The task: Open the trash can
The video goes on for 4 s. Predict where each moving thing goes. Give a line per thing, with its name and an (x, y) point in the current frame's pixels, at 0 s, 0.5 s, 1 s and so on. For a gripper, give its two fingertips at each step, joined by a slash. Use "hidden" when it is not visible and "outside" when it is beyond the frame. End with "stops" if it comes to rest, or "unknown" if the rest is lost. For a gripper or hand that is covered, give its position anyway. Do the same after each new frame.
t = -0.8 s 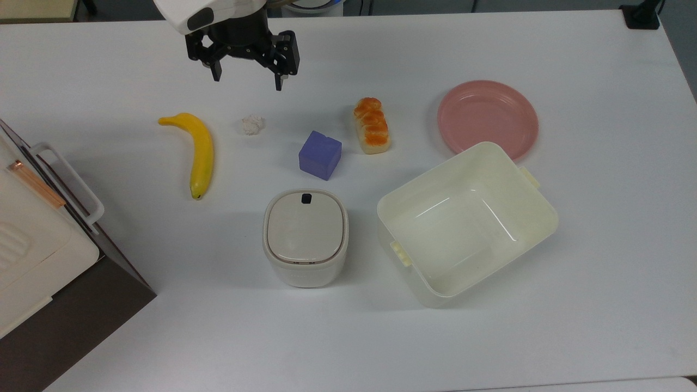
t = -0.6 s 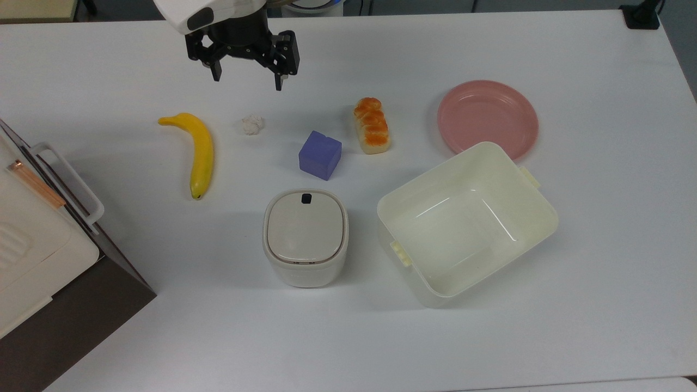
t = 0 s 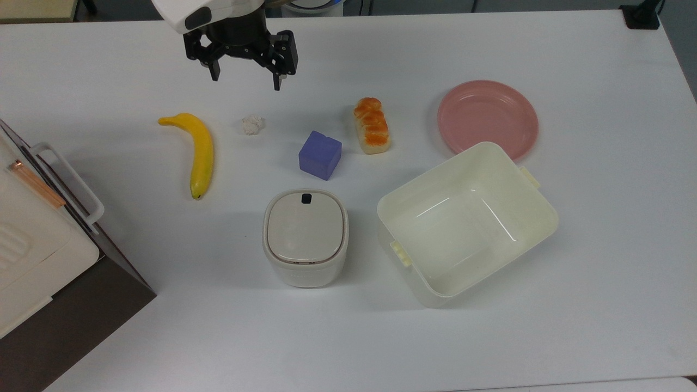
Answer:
gripper: (220, 79)/(275, 88) (219, 79)/(275, 88) (222, 81)/(273, 88) (246, 106)/(264, 108) (276, 165)/(290, 165) (322, 203)/(329, 203) (319, 210)/(320, 210) (312, 212)/(312, 212) (271, 146)/(287, 146)

